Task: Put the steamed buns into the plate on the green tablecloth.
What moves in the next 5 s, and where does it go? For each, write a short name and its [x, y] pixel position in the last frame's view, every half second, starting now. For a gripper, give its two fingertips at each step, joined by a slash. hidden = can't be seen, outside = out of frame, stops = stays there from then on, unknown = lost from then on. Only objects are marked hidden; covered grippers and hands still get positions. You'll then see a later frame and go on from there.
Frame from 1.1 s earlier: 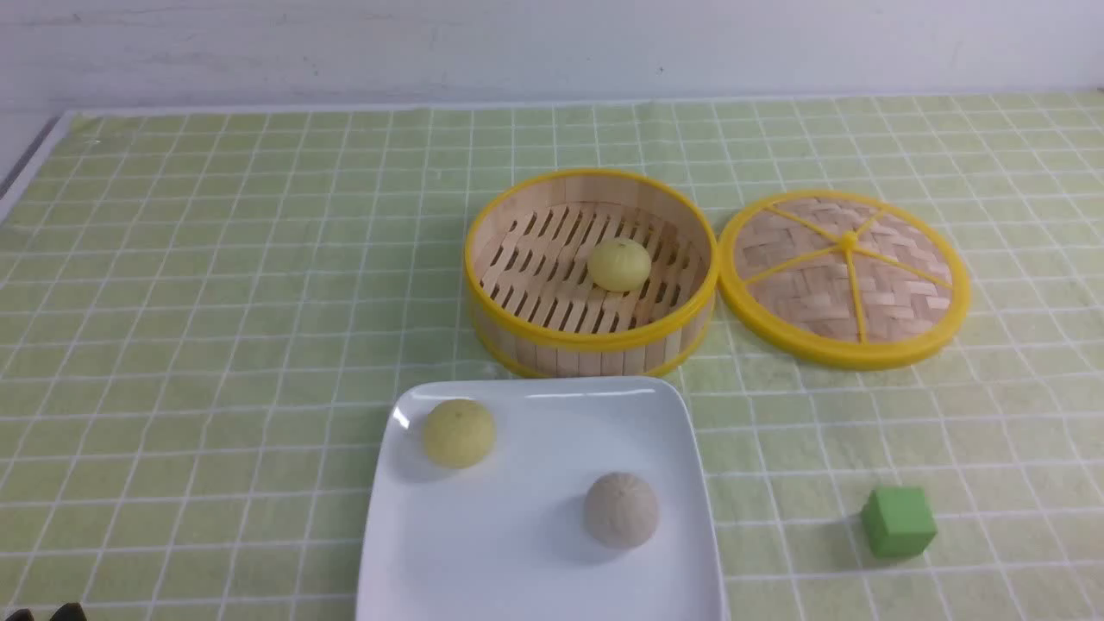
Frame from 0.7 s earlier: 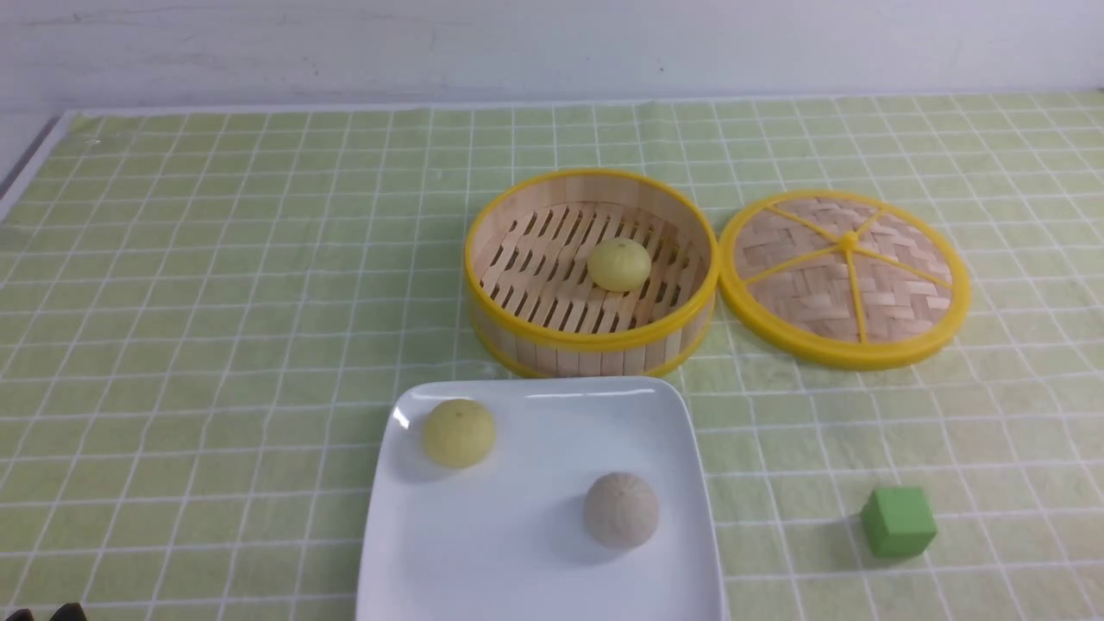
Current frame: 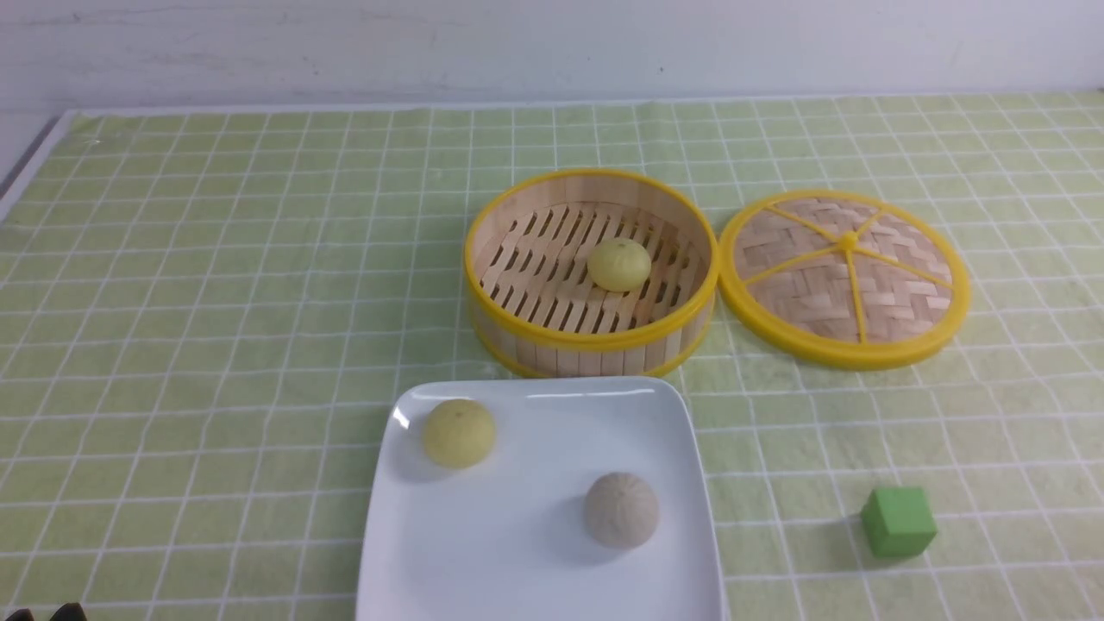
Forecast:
yellow steamed bun: [619, 264] [619, 264] [619, 264] [619, 264] [619, 264] [629, 266] [648, 269] [627, 331] [571, 443] [545, 495] [545, 495]
robot's left gripper: outside outside/[92, 615] [113, 576]/[110, 550] outside outside outside outside outside outside outside outside
robot's right gripper: outside outside outside outside [679, 279]/[706, 274] [597, 239]/[640, 231] [588, 157]/[592, 157] [542, 442]/[547, 440] [541, 446]/[609, 415] [945, 429]/[945, 429] [884, 419]/[884, 419]

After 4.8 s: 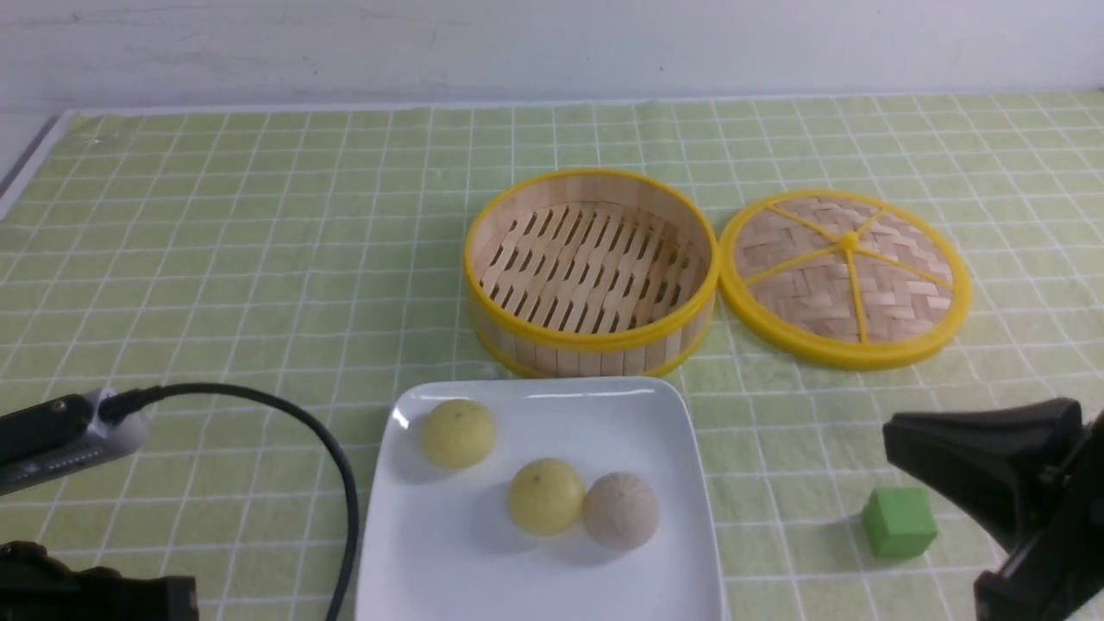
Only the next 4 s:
robot's left gripper: outside outside outside outside/[137, 618] [35, 607]/[35, 607] outside [28, 618]/[28, 618] outside outside
robot's right gripper: [890, 440]/[890, 440] [884, 418]/[885, 418] [1008, 447]/[1010, 445] outside outside stops

